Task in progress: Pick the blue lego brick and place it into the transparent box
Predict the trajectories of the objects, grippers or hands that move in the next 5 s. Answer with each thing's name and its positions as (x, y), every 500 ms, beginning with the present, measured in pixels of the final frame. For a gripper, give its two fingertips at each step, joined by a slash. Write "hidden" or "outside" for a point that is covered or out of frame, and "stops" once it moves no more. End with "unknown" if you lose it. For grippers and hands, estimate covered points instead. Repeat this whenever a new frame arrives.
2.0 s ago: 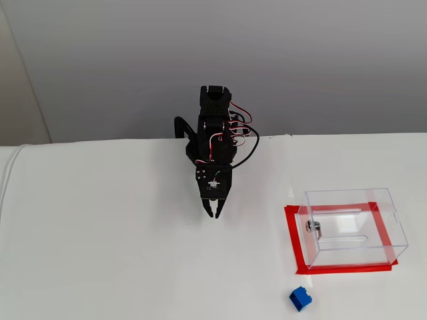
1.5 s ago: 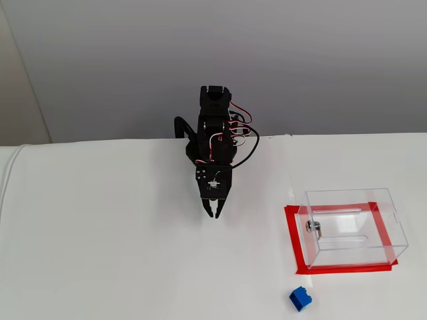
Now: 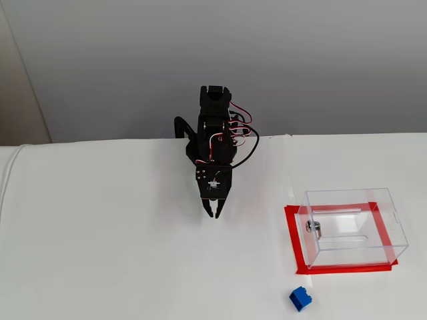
gripper: (214, 218)/(214, 218) (214, 218)/(214, 218) (214, 218)/(214, 218) (214, 218)/(214, 218) (214, 218)/(214, 218) (227, 219)/(227, 219) (220, 217)/(220, 217) (216, 227)/(215, 227) (231, 243)/(230, 243) (267, 255)/(266, 255) (273, 274)/(258, 281)

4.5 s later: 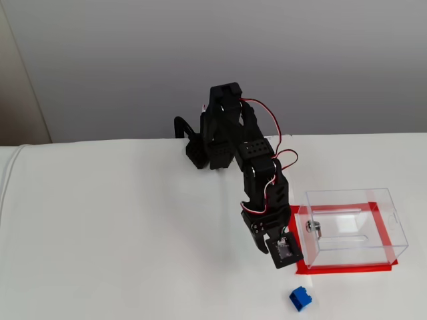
blue lego brick: (301, 299) (301, 299) (301, 299) (301, 299) (301, 299) (301, 299) (301, 299) (304, 297) (308, 294) (313, 290) (317, 286)
gripper: (267, 255)/(266, 255) (273, 274)/(258, 281) (290, 288)/(272, 297) (307, 291)/(291, 302) (311, 289)/(298, 300) (313, 291)/(299, 303) (312, 298)/(299, 309) (313, 298)/(305, 304) (313, 298)/(307, 302) (312, 298)/(307, 302) (317, 297)/(311, 301)

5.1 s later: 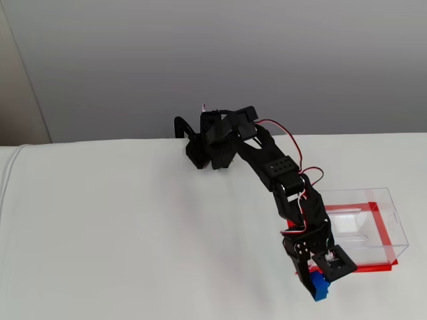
blue lego brick: (318, 285) (334, 255) (350, 225) (363, 202) (364, 204) (367, 213) (370, 225) stops
gripper: (322, 292)/(315, 296) (349, 250)/(342, 254) (366, 217)/(362, 221) (372, 199)/(370, 204) (371, 202)/(369, 207) (372, 203)/(367, 213) (372, 203)/(367, 213) (370, 204)/(369, 206) (358, 208)/(358, 208) (297, 217)/(297, 218) (249, 210)/(248, 210)

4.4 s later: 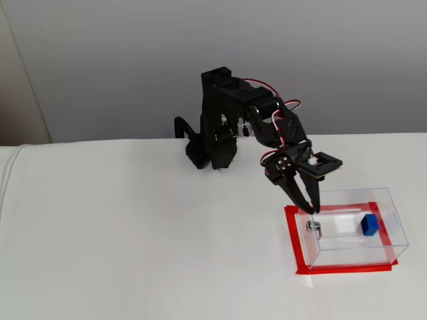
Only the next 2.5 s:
gripper: (314, 216)/(313, 216) (252, 213)/(252, 213) (239, 203)/(239, 203) (231, 211)/(231, 211) (222, 219)/(221, 220) (219, 218)/(218, 218)

